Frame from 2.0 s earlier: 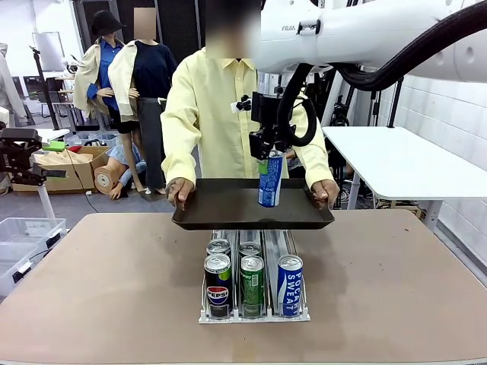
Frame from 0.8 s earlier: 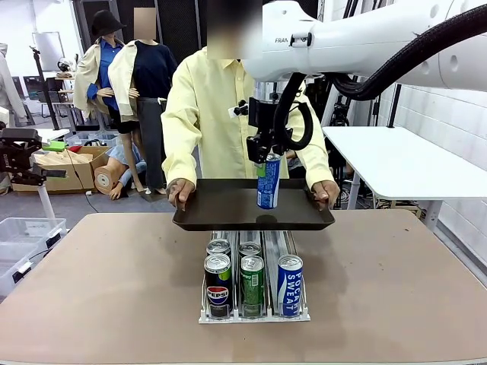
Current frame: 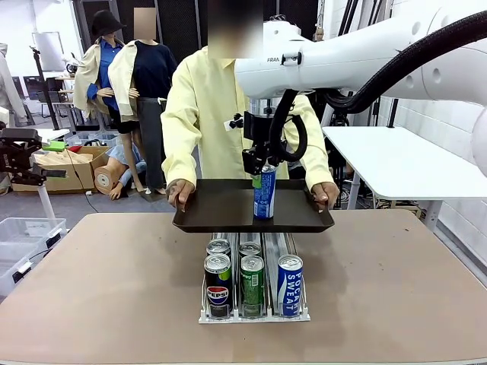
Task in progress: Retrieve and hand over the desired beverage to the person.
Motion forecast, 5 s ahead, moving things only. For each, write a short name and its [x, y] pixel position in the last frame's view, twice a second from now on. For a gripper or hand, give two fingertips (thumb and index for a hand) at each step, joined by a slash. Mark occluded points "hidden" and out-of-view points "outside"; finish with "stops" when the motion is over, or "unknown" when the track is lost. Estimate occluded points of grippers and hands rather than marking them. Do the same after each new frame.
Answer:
blue Pocari Sweat can: [264, 192] [264, 192] [265, 191] [265, 191] [265, 191] [264, 189] [264, 177] [261, 154] [255, 137] [252, 153] [254, 166]
dark serving tray: [253, 206] [254, 205] [254, 205] [254, 205] [254, 205] [253, 203] [254, 192] [253, 170] [248, 152] [245, 165] [247, 177]
hand on the left: [182, 202]/[174, 207] [183, 202]/[174, 206] [183, 201]/[174, 205] [183, 201]/[174, 205] [183, 202]/[174, 206] [183, 199]/[174, 204] [184, 187]/[175, 193] [188, 165]/[180, 171] [193, 148]/[185, 154] [197, 162]/[191, 168] [202, 174]/[196, 178]
hand on the right: [322, 199]/[330, 207] [323, 199]/[331, 206] [323, 198]/[332, 205] [323, 198]/[332, 205] [323, 198]/[332, 206] [322, 196]/[331, 204] [322, 184]/[330, 192] [315, 162]/[323, 171] [302, 144]/[309, 153] [293, 157]/[300, 165] [293, 171]/[299, 178]
robot's right gripper: [270, 180]/[257, 186] [271, 180]/[257, 186] [276, 166]/[254, 176] [279, 155]/[256, 164] [278, 158]/[256, 168] [279, 156]/[256, 165] [297, 140]/[272, 139] [331, 145]/[311, 131] [356, 167]/[347, 140] [372, 195]/[367, 164] [381, 199]/[379, 168]

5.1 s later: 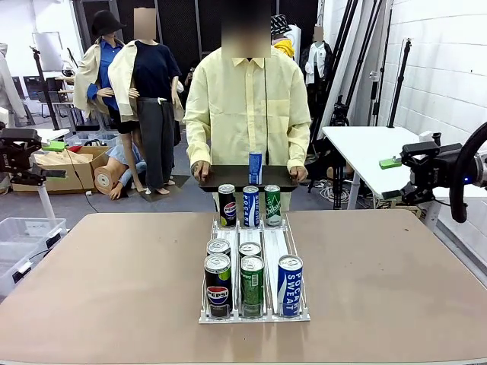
black Pepsi can: [228, 206] [228, 206] [228, 206] [224, 182] [221, 153] [218, 135] [218, 135] [218, 136] [218, 136] [219, 137] [219, 144]
hand on the left: [203, 176]/[197, 179] [221, 177]/[202, 192] [233, 194]/[215, 206] [233, 175]/[214, 186] [230, 147]/[210, 157] [228, 130]/[208, 139] [228, 130]/[207, 139] [228, 130]/[207, 140] [229, 131]/[208, 140] [230, 131]/[209, 141] [231, 138]/[209, 147]
robot's right gripper: [383, 197]/[381, 166] [383, 187]/[381, 158] stops

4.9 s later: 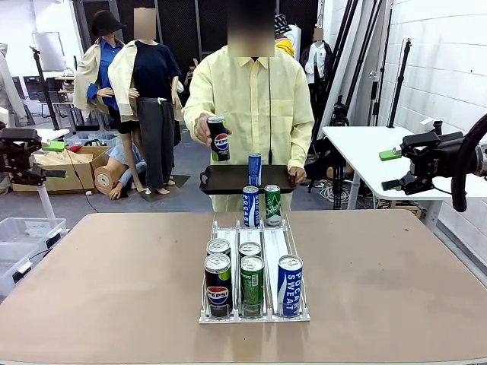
black Pepsi can: [219, 139] [220, 162] [223, 186] [226, 205] stops
hand on the left: [231, 133]/[209, 143] [231, 156]/[210, 165] [234, 178]/[213, 187] [236, 196]/[215, 206] [237, 197]/[213, 207] [225, 191]/[206, 200] [206, 180]/[196, 188] [197, 178]/[190, 184] [195, 177]/[188, 184] [197, 175]/[191, 182] [200, 174]/[193, 181]
robot's left gripper: [64, 149]/[65, 174] [64, 149]/[65, 174] [64, 149]/[65, 174] [64, 149]/[65, 174] [64, 149]/[65, 174] [64, 149]/[65, 174] [64, 149]/[65, 174] [64, 149]/[65, 174] [64, 149]/[65, 174] [64, 149]/[65, 174] [86, 153]/[82, 179]

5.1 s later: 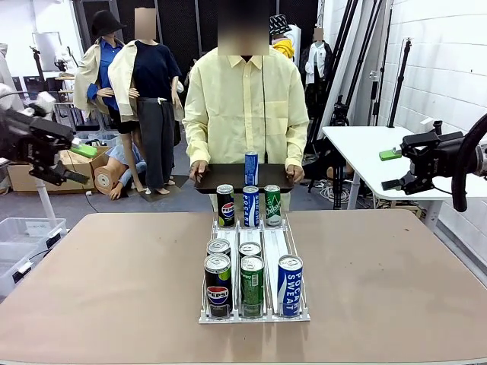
robot's left gripper: [95, 156]/[89, 181] [148, 182]/[134, 194] [195, 216]/[169, 214] [212, 231]/[177, 224] [227, 249]/[191, 240] [232, 258]/[196, 249] [231, 265]/[194, 255] [234, 272]/[197, 262] [233, 278]/[197, 267] stops

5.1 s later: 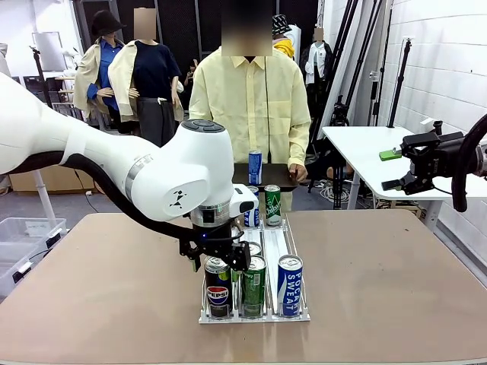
black Pepsi can: [218, 286] [218, 286] [218, 286] [218, 286] [218, 286] [210, 266] [197, 232] [184, 198] [151, 201] [116, 205] [116, 209]
robot's left gripper: [235, 279]/[199, 269] [234, 281]/[202, 271] [231, 282]/[207, 274] [231, 282]/[207, 274] [231, 282]/[207, 274] [228, 273]/[204, 266] [216, 231]/[191, 227] [197, 193]/[171, 190] [163, 196]/[138, 190] [124, 202]/[101, 197] [126, 205]/[103, 200]

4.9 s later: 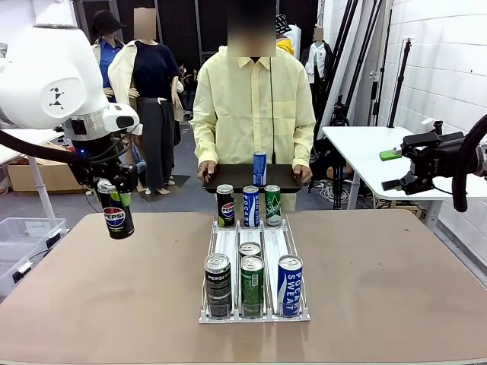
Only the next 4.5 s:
blue Pocari Sweat can: [259, 169] [259, 169] [259, 168] [257, 158] [257, 151] [260, 153] [262, 166] [261, 183] [261, 193] [260, 191]
dark serving tray: [253, 179] [253, 179] [252, 179] [251, 169] [250, 162] [252, 166] [252, 179] [250, 198] [250, 208] [250, 207]
black Pepsi can: [116, 208] [116, 211] [116, 211] [116, 211] [116, 211] [116, 211] [116, 211] [116, 211] [118, 213] [135, 195]
hand on the left: [210, 173]/[202, 181] [210, 173]/[202, 181] [208, 173]/[201, 181] [203, 165]/[197, 172] [199, 159]/[193, 165] [196, 163]/[189, 169] [190, 175]/[183, 181] [180, 195]/[171, 199] [178, 205]/[169, 209] [180, 205]/[170, 208]
hand on the right: [297, 173]/[304, 181] [297, 173]/[304, 181] [298, 173]/[304, 181] [297, 163]/[304, 171] [299, 155]/[305, 164] [307, 159]/[314, 168] [315, 171]/[322, 180] [321, 189]/[329, 197] [322, 200]/[330, 208] [321, 195]/[330, 204]
robot's left gripper: [126, 204]/[103, 199] [125, 206]/[102, 202] [125, 206]/[102, 202] [125, 206]/[102, 202] [125, 206]/[102, 202] [125, 206]/[102, 202] [125, 206]/[102, 202] [125, 206]/[102, 202] [127, 207]/[104, 203] [145, 187]/[124, 186]

